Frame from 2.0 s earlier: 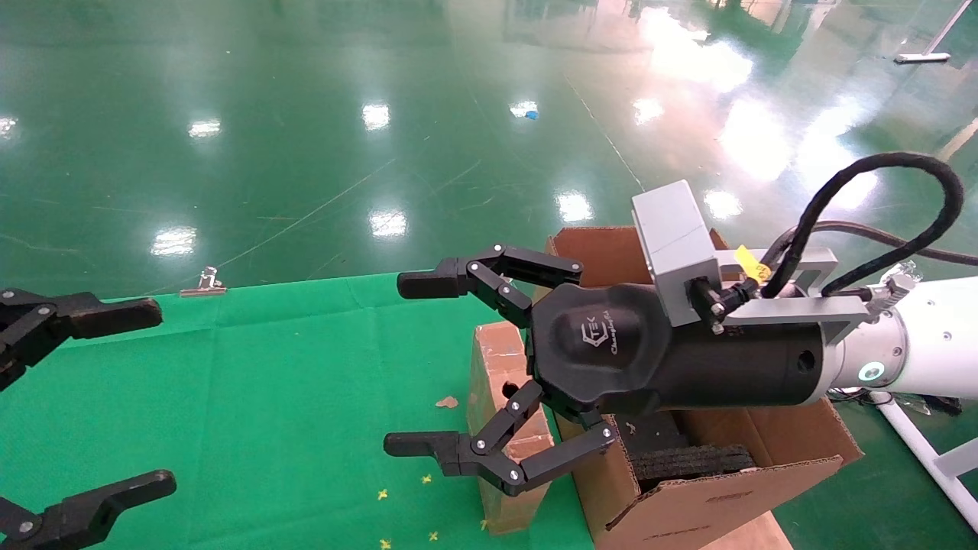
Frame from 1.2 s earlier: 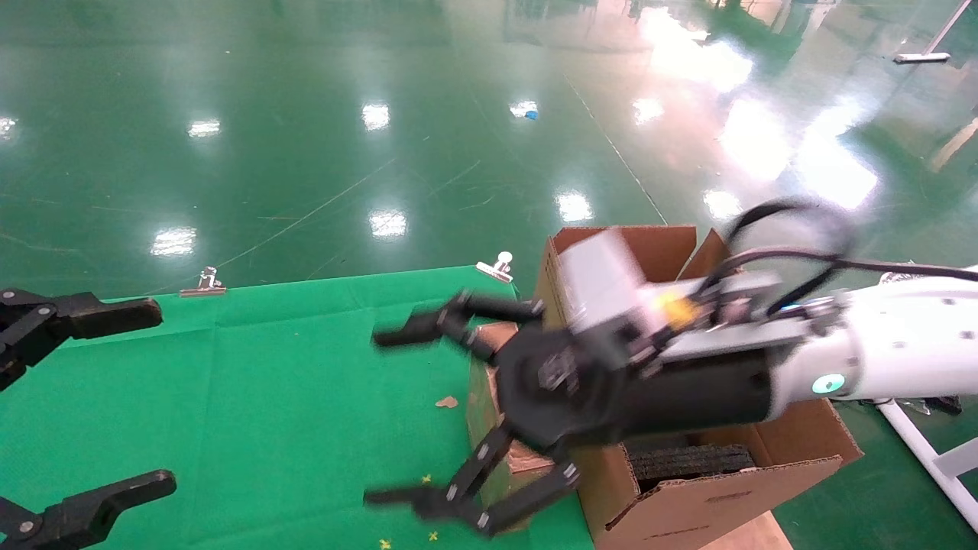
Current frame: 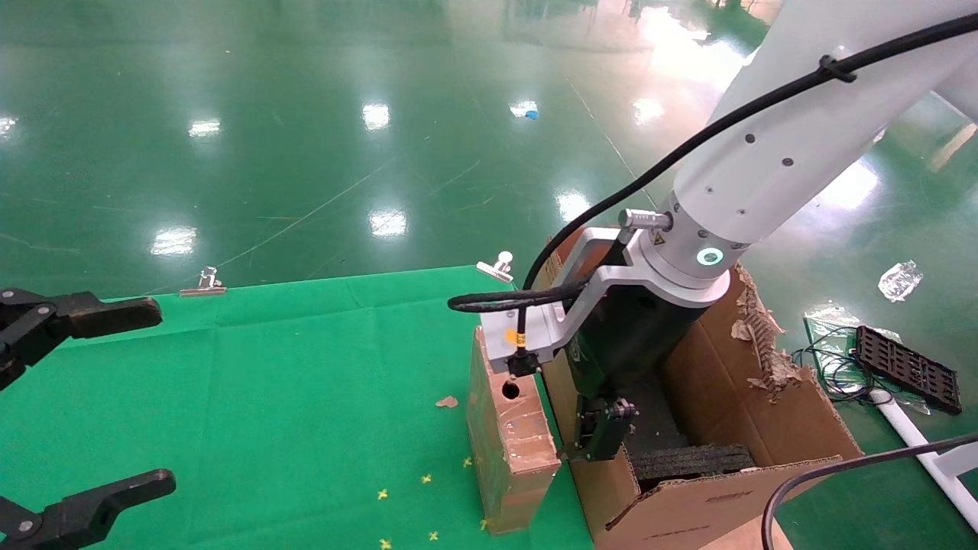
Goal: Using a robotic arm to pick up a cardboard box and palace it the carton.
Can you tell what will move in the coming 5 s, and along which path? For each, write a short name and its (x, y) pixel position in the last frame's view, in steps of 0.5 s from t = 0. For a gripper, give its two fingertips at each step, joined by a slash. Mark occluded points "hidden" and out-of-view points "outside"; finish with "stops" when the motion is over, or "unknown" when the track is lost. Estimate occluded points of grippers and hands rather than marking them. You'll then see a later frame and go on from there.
small taped cardboard box: (510, 426) (510, 426) (510, 426) (512, 426) (521, 425) (526, 420) (603, 144) (753, 236) (753, 322) (743, 363) (729, 378)
robot's left gripper: (77, 540)/(65, 381) (77, 540)/(65, 381) (77, 540)/(65, 381) (77, 540)/(65, 381) (83, 530)/(72, 385) (102, 494)/(93, 405) (109, 460)/(106, 430) (109, 448)/(109, 440) (109, 456)/(107, 433) (104, 487)/(96, 409) (87, 524)/(76, 388)
robot's right gripper: (548, 456)/(530, 382) (517, 420)/(538, 361) (492, 414)/(537, 380) (494, 438)/(539, 405) (515, 448)/(551, 417) (515, 371)/(534, 355) (639, 161)/(650, 156) (743, 244)/(755, 242) (757, 322)/(768, 320) (750, 359)/(761, 357) (729, 383)/(739, 382)

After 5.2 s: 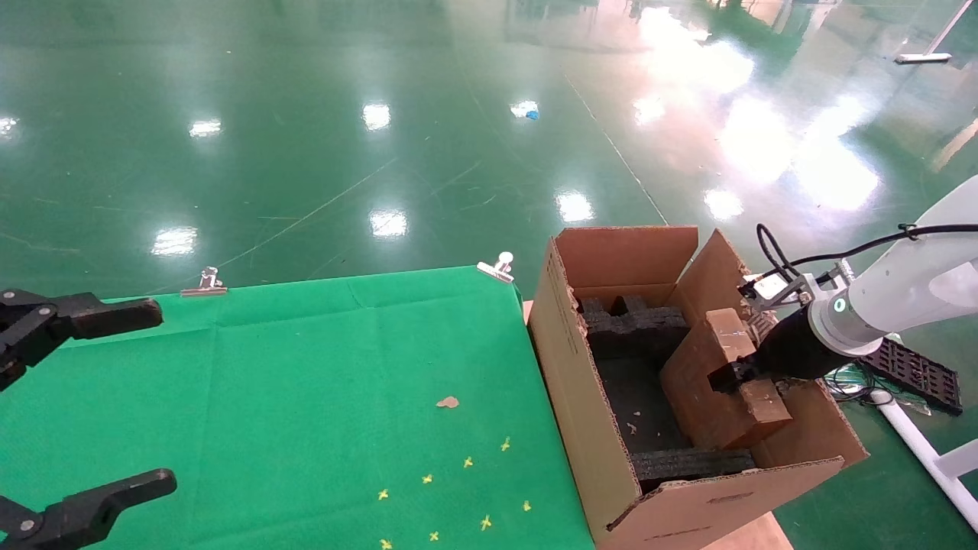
small taped cardboard box: (723, 383) (720, 383) (698, 404) (690, 409) stops
robot's right gripper: (724, 388)/(733, 386) (721, 389)/(731, 387) (717, 388)/(739, 383) (708, 328)/(746, 318) (727, 200)/(775, 182) (620, 229)/(657, 205) (503, 284)/(531, 248) (432, 333)/(453, 274) (407, 406)/(416, 304) (410, 462)/(411, 330) (409, 451)/(411, 324)

